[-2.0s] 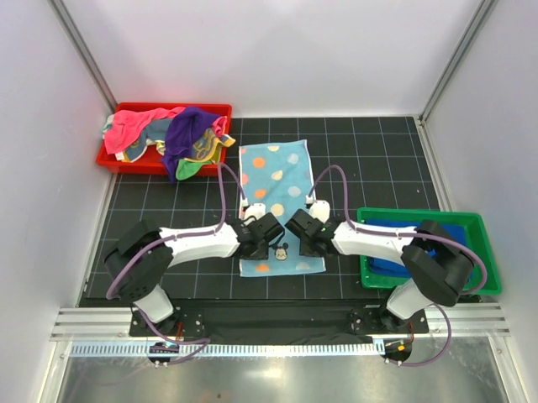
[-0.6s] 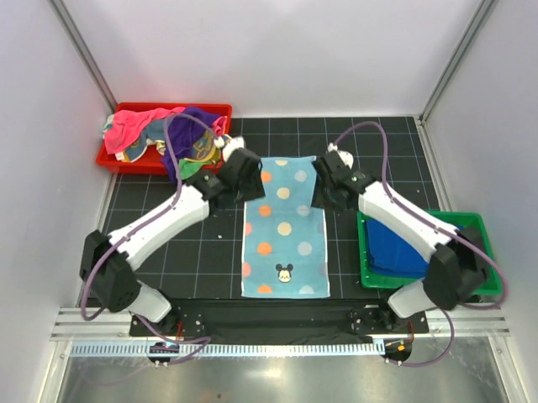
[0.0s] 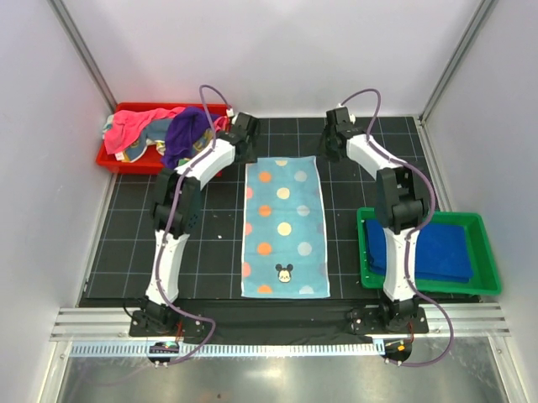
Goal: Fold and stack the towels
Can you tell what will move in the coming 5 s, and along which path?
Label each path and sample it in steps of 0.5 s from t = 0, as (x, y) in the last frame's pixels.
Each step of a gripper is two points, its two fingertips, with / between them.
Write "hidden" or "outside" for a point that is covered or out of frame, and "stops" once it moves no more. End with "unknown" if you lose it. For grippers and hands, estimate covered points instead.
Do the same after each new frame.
polka-dot and striped towel: (284, 228) (284, 228) (284, 228) (284, 228) (284, 226) (284, 223) (282, 217) (279, 192) (278, 200) (278, 210) (278, 215)
left gripper: (246, 164)/(256, 162) (246, 165)/(256, 163) (246, 164)/(256, 160) (248, 162)/(254, 160) (249, 158)/(254, 155) (250, 153)/(255, 150) (251, 145)/(256, 142) (249, 125)/(252, 122) (245, 144)/(248, 141) (241, 167)/(243, 163) (239, 186)/(242, 183)
right gripper: (330, 160)/(319, 154) (324, 162)/(314, 156) (321, 161)/(314, 155) (318, 159)/(314, 155) (317, 157)/(313, 154) (317, 155)/(313, 152) (316, 149)/(313, 146) (317, 127)/(313, 124) (318, 148)/(315, 145) (320, 172)/(318, 168) (319, 191)/(317, 188)

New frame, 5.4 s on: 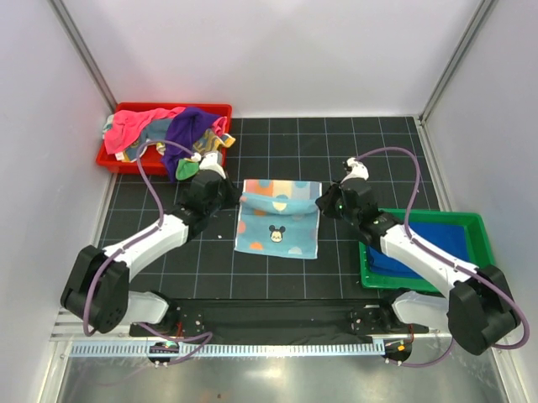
left gripper: (239, 200)/(241, 196) (240, 208)/(242, 205) (238, 219)/(240, 216) (236, 231)/(239, 227) (235, 237)/(238, 233) (234, 230)/(237, 227) (233, 234)/(236, 231) (233, 243)/(237, 236) (238, 235)/(244, 226) (245, 219)/(255, 213) (246, 217)/(258, 215)
right gripper: (319, 205)/(316, 201) (318, 216)/(315, 212) (317, 226)/(314, 223) (316, 237)/(314, 234) (316, 244)/(314, 241) (317, 239)/(314, 235) (316, 241)/(314, 238) (319, 251)/(314, 245) (320, 245)/(313, 237) (319, 227)/(309, 221) (319, 214)/(307, 210)

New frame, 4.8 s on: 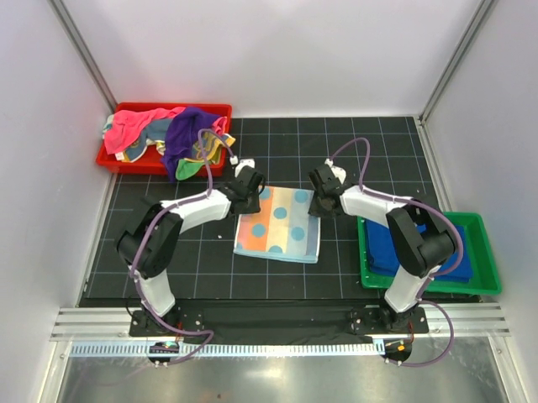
left gripper: (247, 214)/(259, 212) (244, 224)/(256, 220) (245, 217)/(257, 212) (248, 203)/(260, 199) (250, 206)/(264, 202) (249, 206)/(261, 202) (242, 203)/(253, 198) (240, 201)/(250, 196) (240, 201)/(250, 196) (238, 201)/(249, 196) (232, 196)/(245, 192)
right gripper: (319, 217)/(308, 213) (320, 214)/(308, 210) (317, 210)/(306, 205) (309, 201)/(298, 196) (285, 201)/(275, 197) (283, 204)/(273, 199) (284, 204)/(274, 199) (289, 203)/(279, 198) (310, 200)/(301, 195) (323, 199)/(314, 192) (323, 192)/(312, 186)

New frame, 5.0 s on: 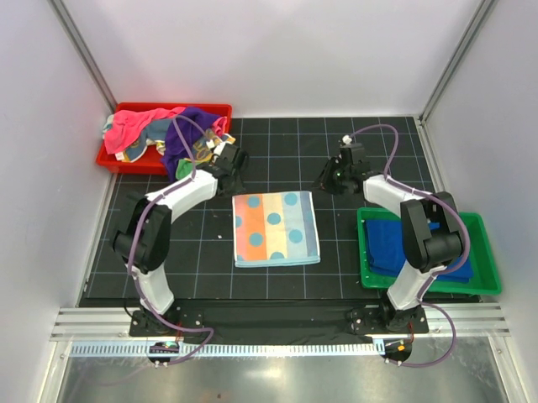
polka-dot and striped towel: (276, 229) (276, 229) (276, 228) (274, 228) (274, 228) (274, 227) (274, 224) (274, 216) (274, 224) stops
left gripper: (232, 195)/(245, 191) (232, 203)/(245, 200) (232, 202)/(245, 199) (234, 203)/(245, 199) (235, 201)/(245, 198) (239, 199)/(245, 195) (239, 195)/(243, 192) (236, 194)/(239, 190) (233, 215)/(236, 211) (234, 226)/(237, 221) (233, 231)/(239, 223)
right gripper: (324, 191)/(313, 186) (317, 199)/(306, 194) (316, 198)/(305, 193) (315, 197)/(305, 192) (314, 196)/(306, 192) (312, 195)/(308, 192) (312, 190)/(308, 187) (316, 189)/(313, 186) (315, 214)/(313, 211) (318, 225)/(315, 221) (322, 235)/(317, 227)

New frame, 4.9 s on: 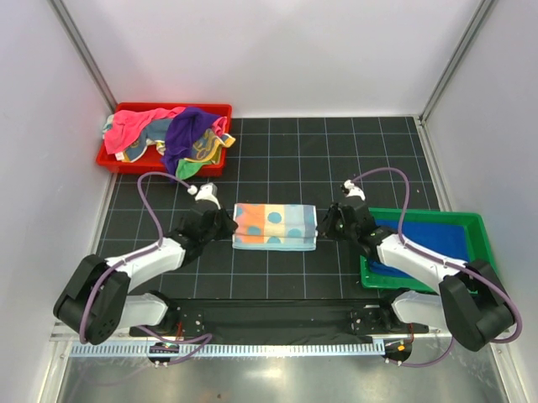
left gripper: (233, 233)/(238, 225) (235, 225)/(241, 217) (236, 230)/(245, 224) (235, 241)/(246, 237) (235, 238)/(246, 234) (235, 238)/(246, 235) (238, 238)/(245, 234) (240, 235)/(245, 231) stops

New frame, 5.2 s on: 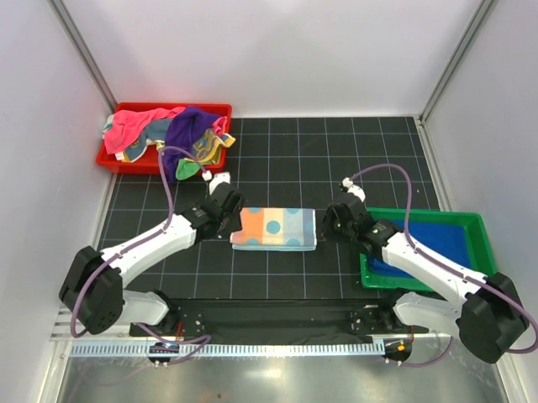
polka-dot and striped towel: (274, 229) (274, 229) (274, 229) (274, 229) (274, 229) (274, 229) (274, 229) (276, 229) (302, 234) (355, 237) (381, 235)
left gripper: (227, 235)/(241, 229) (235, 237)/(247, 233) (238, 237)/(251, 233) (268, 231)/(276, 221) (319, 240)/(316, 217) (318, 242)/(314, 219) (317, 242)/(314, 221) (315, 239)/(314, 226) (339, 236)/(339, 228) (389, 237)/(389, 230) (413, 233)/(414, 226)
right gripper: (329, 239)/(321, 233) (313, 240)/(302, 235) (320, 242)/(310, 236) (347, 231)/(336, 218) (390, 237)/(377, 216) (393, 244)/(381, 224) (392, 245)/(379, 225) (394, 247)/(382, 226) (404, 246)/(391, 224) (430, 257)/(415, 229) (461, 281)/(446, 244)

